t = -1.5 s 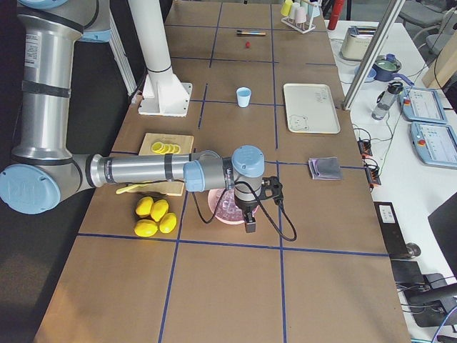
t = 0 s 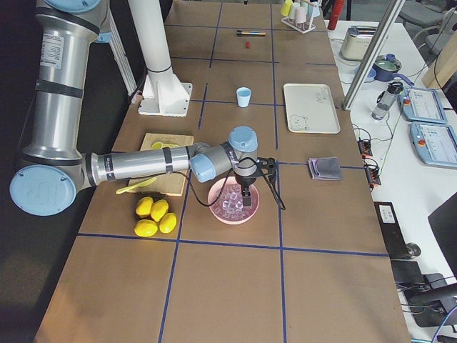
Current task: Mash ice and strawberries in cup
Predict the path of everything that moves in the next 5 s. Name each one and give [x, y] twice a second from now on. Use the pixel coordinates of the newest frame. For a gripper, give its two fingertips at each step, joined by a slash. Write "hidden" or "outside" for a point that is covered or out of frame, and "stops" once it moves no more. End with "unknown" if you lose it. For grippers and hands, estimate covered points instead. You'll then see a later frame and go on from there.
clear ice cube: [241, 212] [241, 212] [241, 212] [242, 209] [243, 204] [244, 199] [251, 166] [260, 123] [254, 110] [248, 98] [243, 88]
robot's right gripper: [245, 185]/[246, 205] [242, 193]/[243, 211] [241, 198]/[241, 215] [241, 199]/[241, 212] [240, 201]/[240, 208] [246, 190]/[246, 196] [260, 158]/[261, 164] [260, 122]/[262, 126] [253, 94]/[253, 98] [244, 86]/[245, 89] [243, 86]/[244, 90]

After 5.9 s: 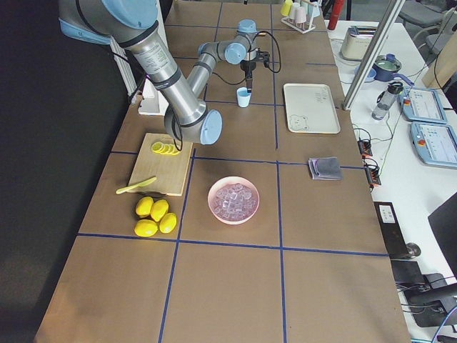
clear ice cube: [237, 197] [237, 197] [237, 197] [237, 197] [237, 197] [237, 197] [237, 197] [237, 197] [243, 189] [255, 172] [267, 154]
robot's right gripper: [252, 84]/[253, 95] [263, 105]/[268, 118] [260, 140]/[270, 155] [246, 169]/[257, 186] [238, 178]/[249, 194] [233, 183]/[243, 198] [228, 188]/[237, 202] [229, 192]/[234, 200] [231, 192]/[233, 196] [242, 182]/[245, 186] [264, 150]/[266, 154]

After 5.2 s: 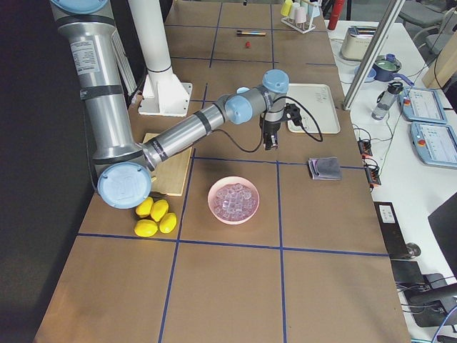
clear ice cube: [271, 148] [264, 115] [256, 99] [249, 93] [242, 87] hidden hidden hidden hidden hidden hidden
robot's right gripper: [268, 136]/[269, 140] [262, 103]/[263, 107] [250, 88]/[250, 91] [245, 85]/[245, 88] [243, 87]/[243, 91] [246, 84]/[246, 94] [259, 97]/[261, 109] [258, 126]/[265, 139] [242, 163]/[251, 180] [230, 188]/[240, 204] [229, 195]/[237, 210]

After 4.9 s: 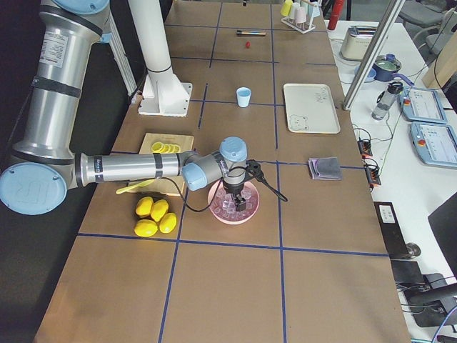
clear ice cube: [232, 207] [232, 207] [232, 207] [235, 203] [249, 185] [269, 145] [263, 115] [258, 94] hidden hidden hidden
robot's right gripper: [229, 195]/[238, 210] [226, 195]/[233, 209] [223, 197]/[230, 210] [225, 200]/[228, 206] [238, 185]/[242, 191] [266, 140]/[268, 145] [261, 101]/[262, 106] [251, 82]/[251, 86] [246, 85]/[246, 88] [244, 84]/[244, 91] [253, 79]/[253, 90]

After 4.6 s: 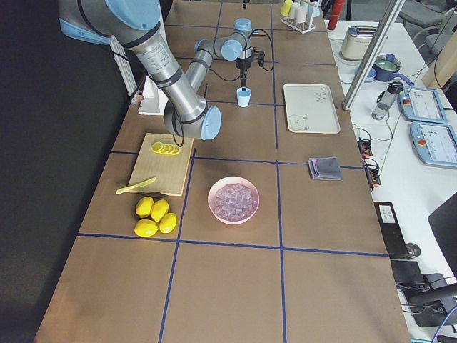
robot's left gripper: [249, 4]/[245, 9] [249, 3]/[246, 8] [257, 2]/[253, 8] [264, 2]/[259, 7] [265, 1]/[260, 7] [264, 6]/[261, 12] [257, 25]/[254, 31] [251, 35]/[249, 42] [250, 39]/[247, 46] [250, 42]/[248, 48] [250, 44]/[250, 46]
robot's right gripper: [244, 82]/[244, 91] [258, 80]/[258, 92] [281, 104]/[287, 118] [285, 155]/[295, 173] [258, 220]/[265, 245] [247, 236]/[251, 264] [249, 232]/[253, 259] stops

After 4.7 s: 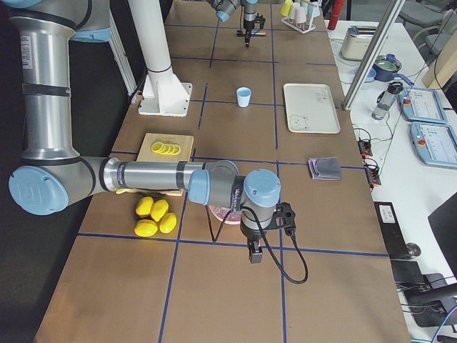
red strawberry: [248, 44] [249, 49] [251, 53] [250, 65] [246, 77] [246, 80] hidden hidden hidden hidden hidden
robot's left gripper: [250, 44]/[248, 48] [254, 41]/[253, 44] [259, 43]/[259, 45] [250, 63]/[251, 66] [248, 76]/[249, 79] [247, 79]/[249, 82] [246, 77]/[249, 85] [249, 67]/[249, 77] [260, 36]/[258, 46] [265, 12]/[263, 19] [264, 14]/[262, 20]

